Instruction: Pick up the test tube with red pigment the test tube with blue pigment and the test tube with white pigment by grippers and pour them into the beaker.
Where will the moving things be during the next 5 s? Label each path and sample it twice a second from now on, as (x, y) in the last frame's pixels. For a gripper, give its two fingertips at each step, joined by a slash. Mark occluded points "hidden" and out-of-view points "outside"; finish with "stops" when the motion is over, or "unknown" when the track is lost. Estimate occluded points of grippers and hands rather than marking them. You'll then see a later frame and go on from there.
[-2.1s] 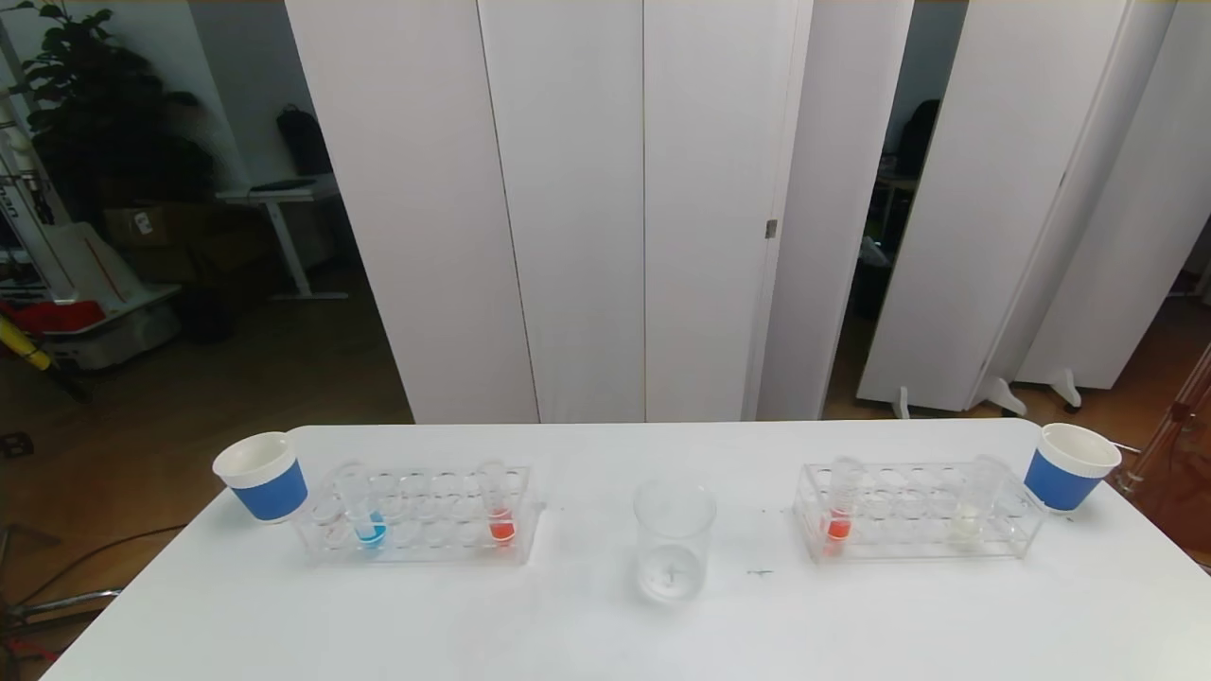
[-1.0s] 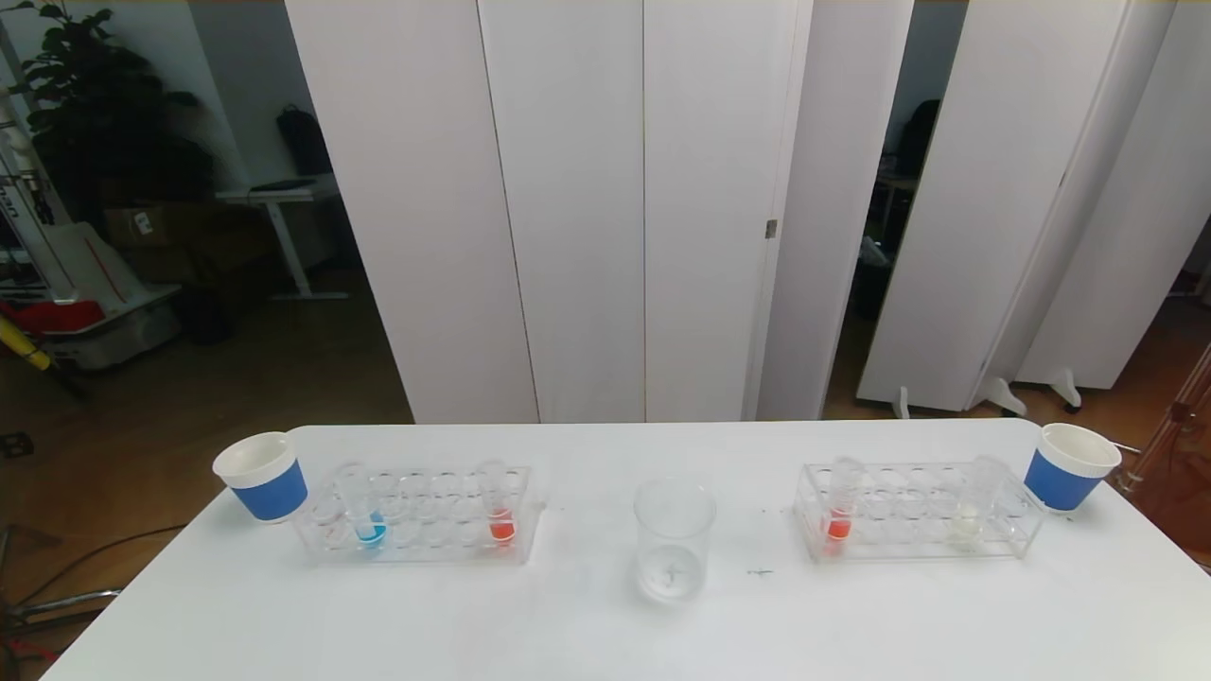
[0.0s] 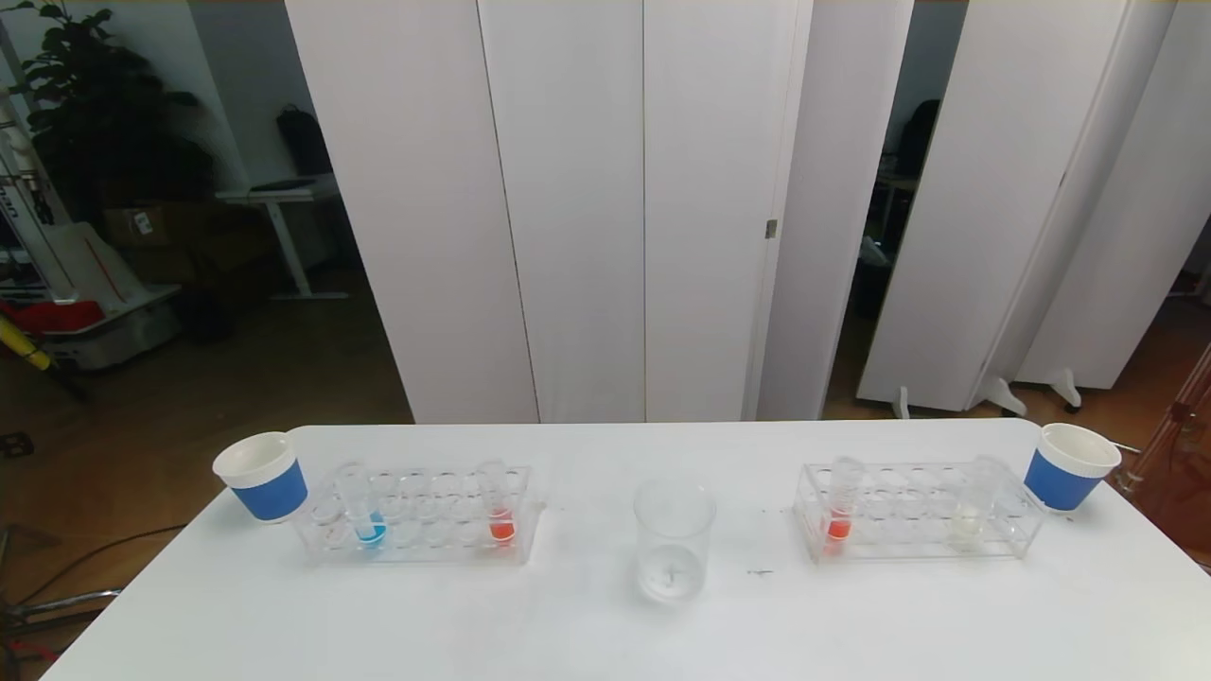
right gripper: outside outside outside outside (1111, 411)/(1177, 395) (951, 480)/(1052, 455) (886, 527)/(975, 495) (852, 531)/(935, 500) (826, 510)/(910, 485) (808, 498)/(891, 476) (803, 491)/(886, 470)

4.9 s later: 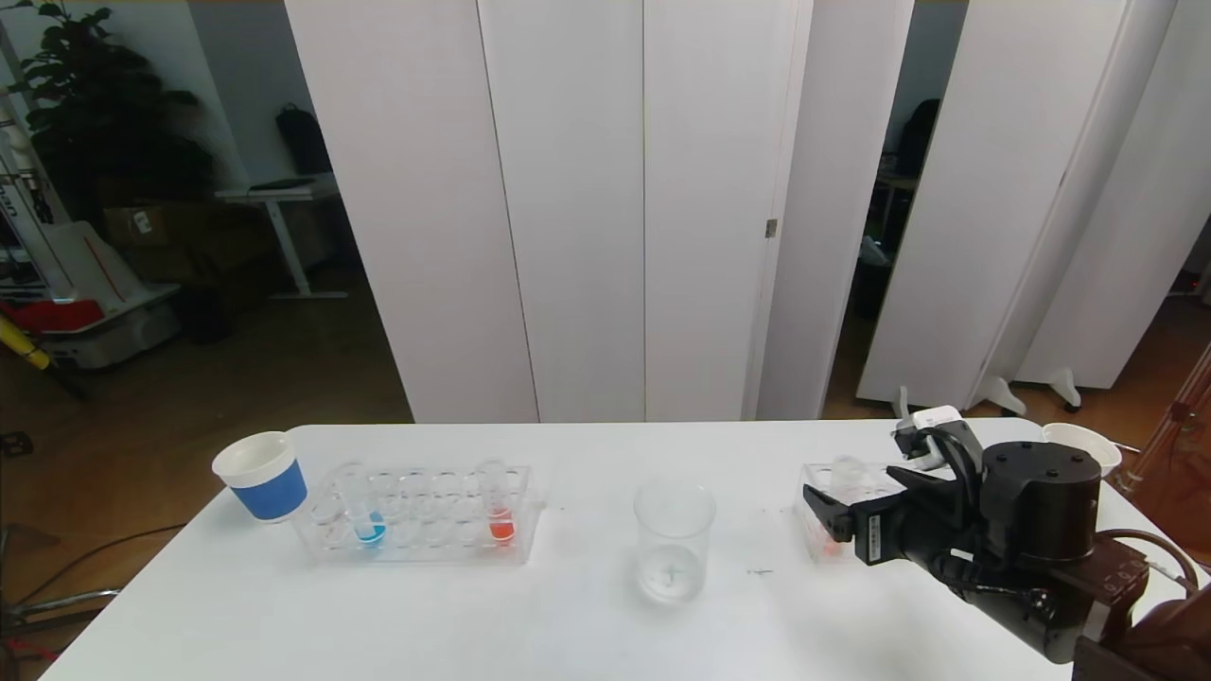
clear test tube for red pigment: (842, 507) (842, 507) (840, 505) (838, 503) (838, 503) (838, 503) (847, 477) (857, 446) (857, 388) (816, 335) (787, 341)
right gripper: (804, 490)/(887, 469) (801, 493)/(880, 473) (817, 489)/(866, 478) (826, 486)/(859, 481) (826, 486)/(858, 481) (825, 486)/(857, 481) (834, 462)/(867, 457) (845, 432)/(879, 429) (846, 373)/(880, 371) (809, 314)/(841, 311) (780, 328)/(811, 317)

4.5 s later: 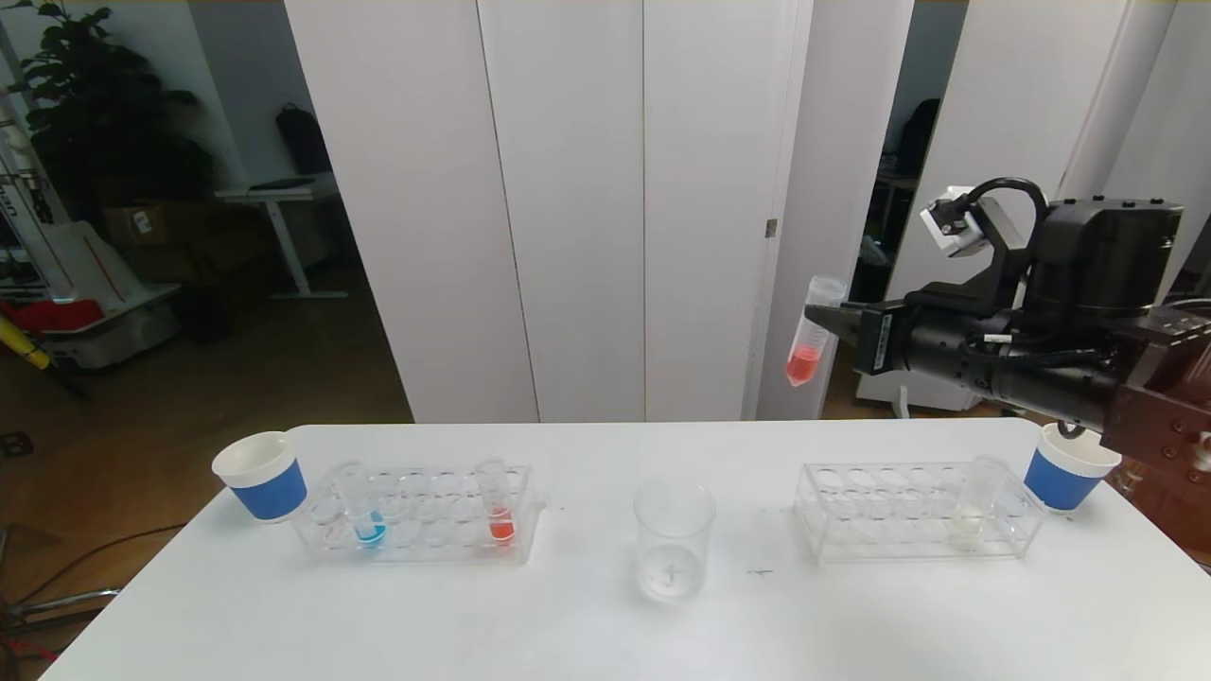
clear test tube for red pigment: (814, 331) (785, 341) (757, 352) (730, 362) (724, 372) (717, 383) (709, 384) (699, 385) (693, 392) (686, 387) (682, 379)
right gripper: (806, 310)/(838, 306) (778, 329)/(809, 317) (751, 348)/(780, 328) (724, 366)/(752, 339) (718, 384)/(738, 350) (712, 403)/(724, 361) (704, 405)/(711, 362) (699, 411)/(699, 367) (698, 422)/(693, 378) (694, 420)/(686, 378) (690, 411)/(682, 371)

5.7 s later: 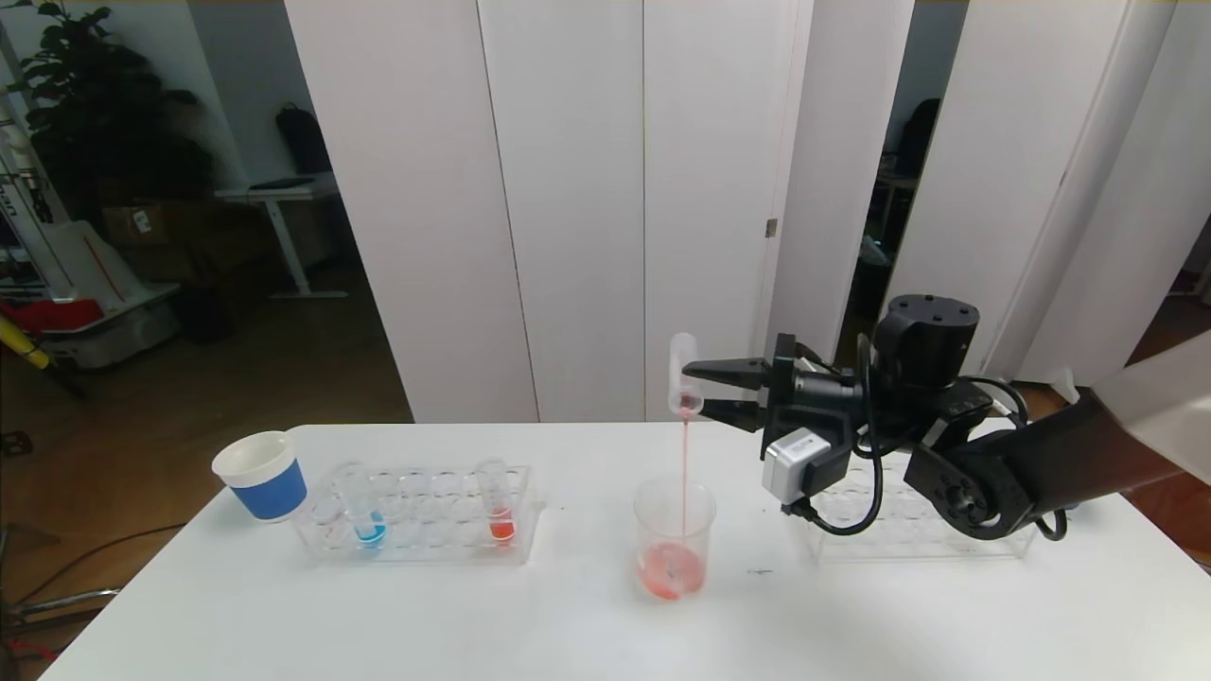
clear test tube for red pigment: (685, 375) (685, 368) (685, 361) (698, 354) (730, 327) (749, 349) (768, 370) (832, 352) (925, 307) (1097, 245) (1166, 259)
right gripper: (691, 407)/(683, 369) (693, 400)/(684, 363) (694, 393)/(685, 358) (700, 383)/(697, 346) (723, 346)/(732, 308) (740, 356)/(758, 330) (757, 365)/(784, 353) (821, 340)/(853, 333) (915, 293)/(950, 287) (1088, 230)/(1127, 228) (1163, 246)/(1196, 243)

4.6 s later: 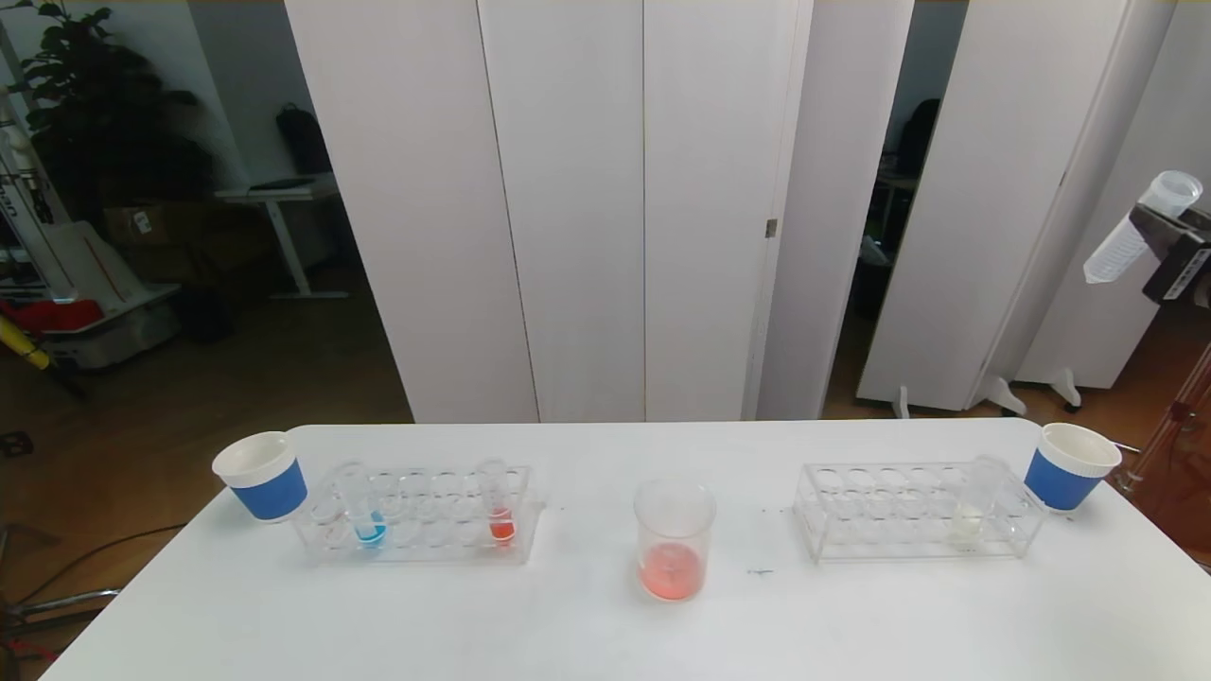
clear test tube for red pigment: (1141, 227) (1172, 267) (1153, 318) (1118, 378) (1103, 414) (1098, 431) (1087, 448) (1075, 469) stops
right gripper: (1133, 214)/(1173, 210) (1170, 253)/(1202, 251) (1148, 303)/(1180, 303) (1114, 363)/(1147, 365) (1101, 400)/(1133, 403) (1096, 417)/(1128, 421) (1083, 415)/(1137, 423) (1068, 406)/(1157, 422) (1084, 388)/(1175, 402) (1105, 359)/(1197, 369) (1114, 332)/(1208, 342)

